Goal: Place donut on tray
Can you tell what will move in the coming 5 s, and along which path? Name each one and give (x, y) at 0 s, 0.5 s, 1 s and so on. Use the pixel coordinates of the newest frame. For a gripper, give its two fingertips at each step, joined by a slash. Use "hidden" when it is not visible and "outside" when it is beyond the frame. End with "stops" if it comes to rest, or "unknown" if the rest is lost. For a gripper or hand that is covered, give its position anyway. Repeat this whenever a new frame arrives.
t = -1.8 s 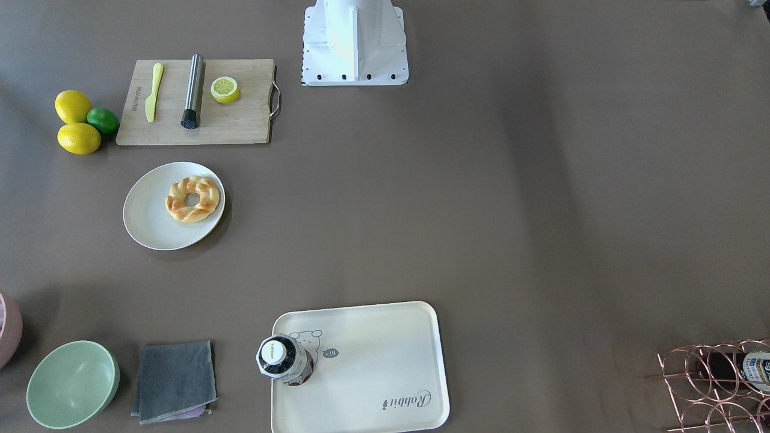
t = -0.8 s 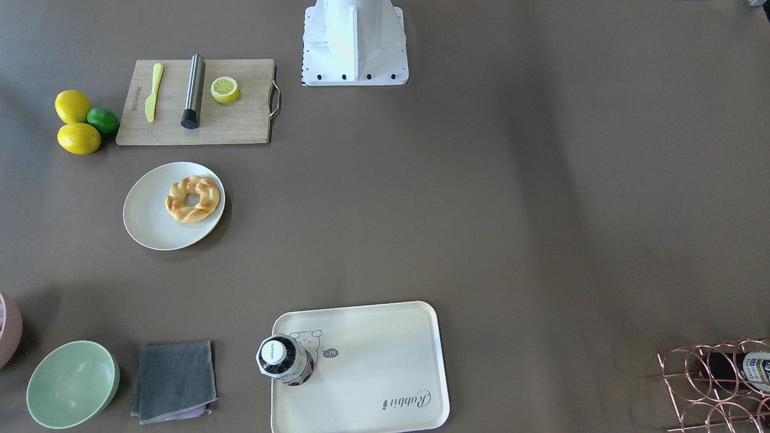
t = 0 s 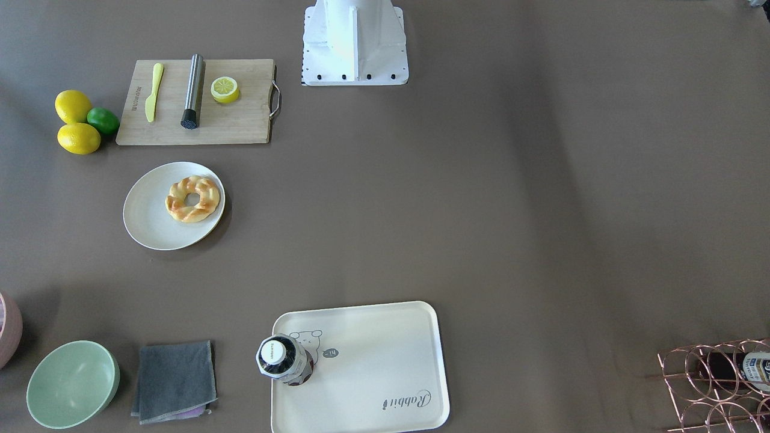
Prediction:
white plate: (174, 206) (174, 206) (174, 206) (174, 206) (174, 206) (177, 207) (179, 208) (191, 207) (246, 199) (306, 186) (379, 162)
golden twisted donut: (192, 198) (192, 198) (192, 198) (192, 198) (192, 198) (195, 201) (197, 204) (209, 204) (263, 194) (322, 180) (392, 159)
robot's left gripper: outside outside outside outside outside outside outside outside outside outside (739, 150)/(702, 137)
robot's right gripper: outside (31, 205)/outside (109, 215)/(69, 212) (137, 210)/(99, 208) (146, 207)/(115, 206) (141, 209)/(123, 208) (134, 209)/(131, 208) (148, 203)/(146, 203) (189, 196)/(188, 196) (258, 190)/(256, 191) (334, 171)/(332, 171)

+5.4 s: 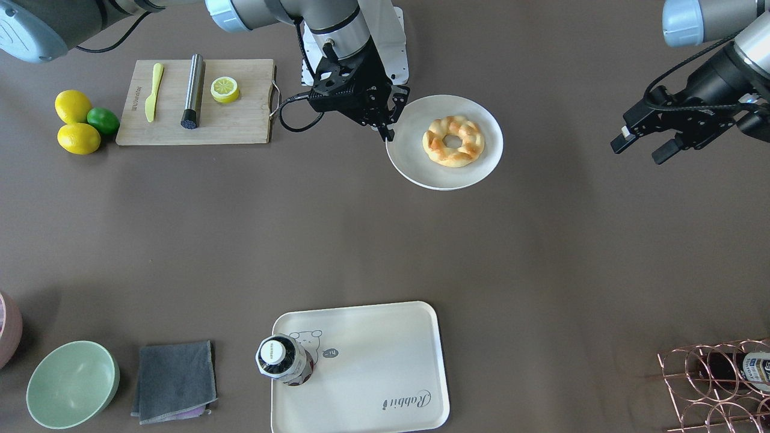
white plate: (444, 142) (459, 139) (472, 136) (471, 141) (470, 144) (470, 144) (470, 144) (470, 147) (467, 158) (459, 188) (438, 261)
golden twisted donut: (454, 141) (468, 138) (481, 135) (481, 140) (480, 143) (479, 143) (476, 144) (474, 147) (472, 158) (464, 187) (442, 259)
robot's left gripper: (658, 160)/(619, 149) (589, 156)/(553, 147) (553, 150)/(523, 141) (545, 145)/(517, 136) (540, 143)/(515, 136) (527, 139)/(521, 138) (523, 138)/(522, 137) (525, 144)/(523, 144) (518, 162)/(517, 161) (503, 217)/(502, 217) (491, 286)/(489, 287)
robot's right gripper: (388, 140)/(386, 140) (412, 132)/(411, 133) (416, 131)/(414, 131) (413, 136)/(412, 136) (412, 137)/(410, 137) (412, 137)/(410, 137) (413, 136)/(411, 136) (424, 135)/(393, 136) (409, 136)/(359, 136) (347, 138)/(296, 138) (269, 153)/(218, 152)

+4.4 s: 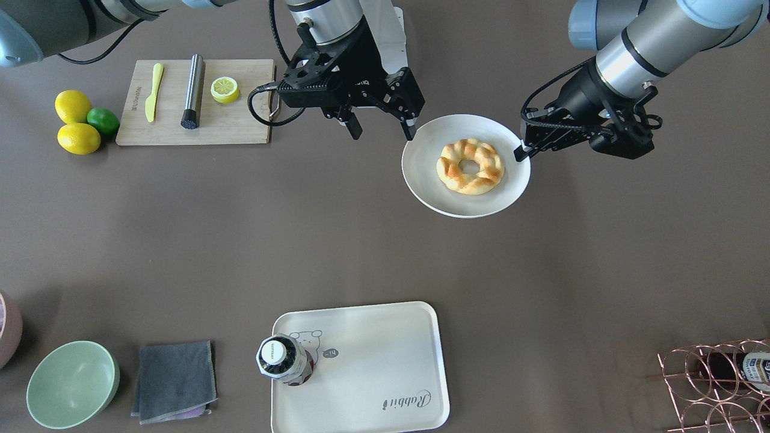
white plate: (466, 166) (444, 239) (423, 313) (404, 367) (391, 369) (386, 368) stops
golden twisted donut: (470, 166) (449, 238) (427, 309) (408, 362) (396, 364) (388, 363) stops
robot's left gripper: (507, 199)/(505, 199) (494, 264)/(492, 264) (470, 319)/(469, 320) (438, 326)/(437, 327) (429, 329)/(428, 330) (426, 323)/(418, 328) (451, 302)/(423, 319) (541, 249)/(503, 256) (690, 185)/(639, 178) outside/(747, 147) outside
robot's right gripper: (373, 137)/(322, 136) (285, 148)/(235, 148) (243, 162)/(191, 161) (218, 172)/(165, 170) (196, 175)/(142, 173) (194, 174)/(140, 173) (189, 176)/(135, 175) (134, 182)/(76, 183) (41, 189)/outside outside outside

